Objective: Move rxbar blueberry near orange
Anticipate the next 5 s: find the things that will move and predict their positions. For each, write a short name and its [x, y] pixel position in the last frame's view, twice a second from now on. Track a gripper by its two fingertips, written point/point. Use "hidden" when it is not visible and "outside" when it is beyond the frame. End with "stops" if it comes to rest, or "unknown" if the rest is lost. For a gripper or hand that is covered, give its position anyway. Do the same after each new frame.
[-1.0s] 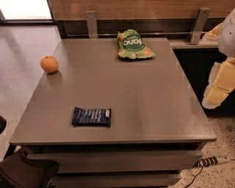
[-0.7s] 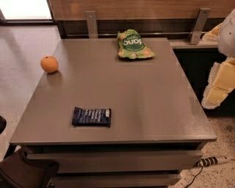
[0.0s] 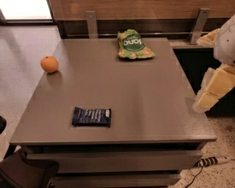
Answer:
white robot gripper with cream fingers: [198, 42]/[195, 109] [182, 62]/[178, 123] [163, 70]/[155, 126] [151, 69]/[141, 122] [145, 70]/[133, 122] [138, 75]/[126, 125] [127, 81]/[113, 130] [116, 87]/[103, 136] [107, 90]/[95, 140] [99, 100]/[92, 134] [94, 105]/[90, 123]

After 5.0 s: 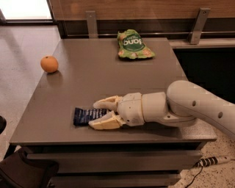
dark blue rxbar blueberry bar: [93, 117] [93, 114] [93, 101] [91, 78] [89, 47] [80, 31] [73, 29] [74, 35] [75, 44] [70, 52] [68, 53]
white robot gripper with cream fingers: [94, 105]/[90, 123] [94, 104]/[90, 119] [94, 91]/[90, 106] [93, 68]/[89, 83] [92, 36]/[86, 50] [84, 21]/[76, 33] [77, 19]/[70, 30] [78, 26]/[71, 37] [78, 36]/[70, 47] [74, 45]/[66, 55] [72, 46]/[64, 57]

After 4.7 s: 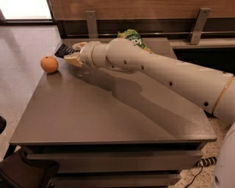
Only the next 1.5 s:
dark blue rxbar blueberry bar: [69, 54] [68, 53] [71, 60] [75, 67]
white robot gripper with cream fingers: [73, 47]/[64, 57] [72, 46]/[64, 57] [74, 44]/[62, 60] [75, 42]/[60, 63]

